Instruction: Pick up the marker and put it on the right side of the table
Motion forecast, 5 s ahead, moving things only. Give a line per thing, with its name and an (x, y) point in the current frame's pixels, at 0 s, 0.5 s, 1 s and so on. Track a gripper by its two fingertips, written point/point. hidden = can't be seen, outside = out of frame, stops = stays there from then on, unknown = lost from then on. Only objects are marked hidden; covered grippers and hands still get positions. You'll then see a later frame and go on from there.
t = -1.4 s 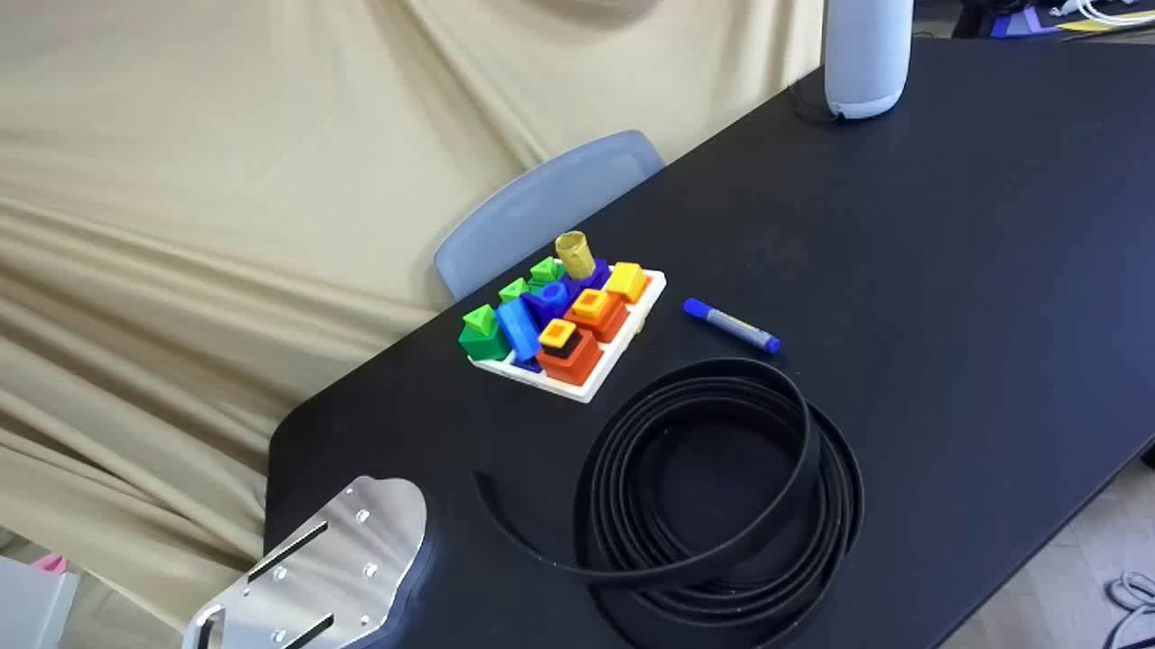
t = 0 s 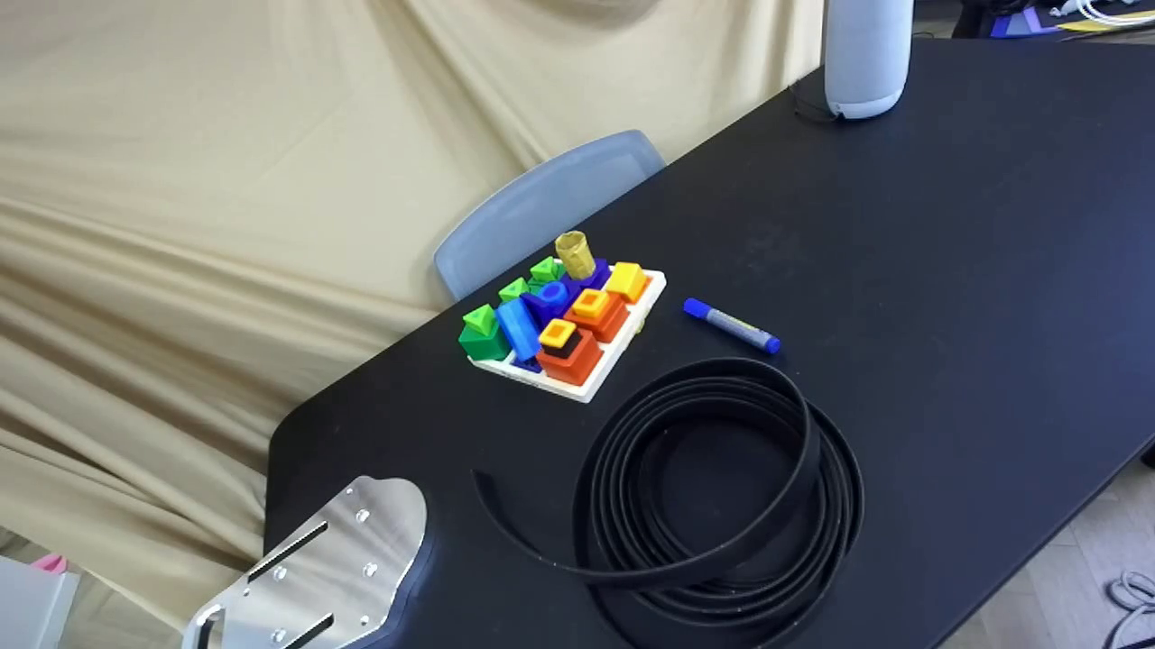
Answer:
black robot gripper: outside outside outside (869, 68)/(899, 18) (790, 162)/(828, 108) (738, 228)/(783, 171) (718, 279)/(771, 225) (683, 315)/(742, 268) (680, 329)/(734, 285) (688, 324)/(716, 302) (698, 313)/(711, 301)

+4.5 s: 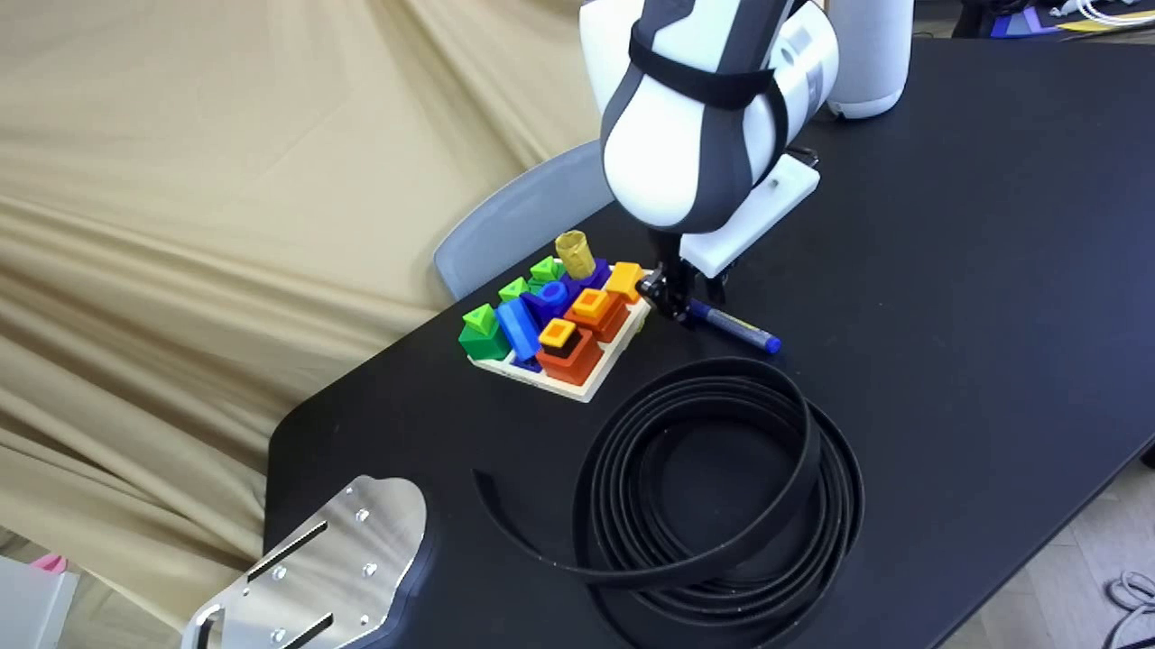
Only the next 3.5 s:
blue marker: (731, 326) (731, 323) (752, 279) (825, 228) (896, 206) (907, 216) (896, 230) (899, 227)
black robot gripper: (688, 324)/(716, 301) (697, 316)/(709, 303) (716, 273)/(729, 261) (786, 220)/(800, 209) (856, 196)/(872, 185) (867, 201)/(891, 190) (848, 210)/(890, 196) (821, 206)/(899, 184)

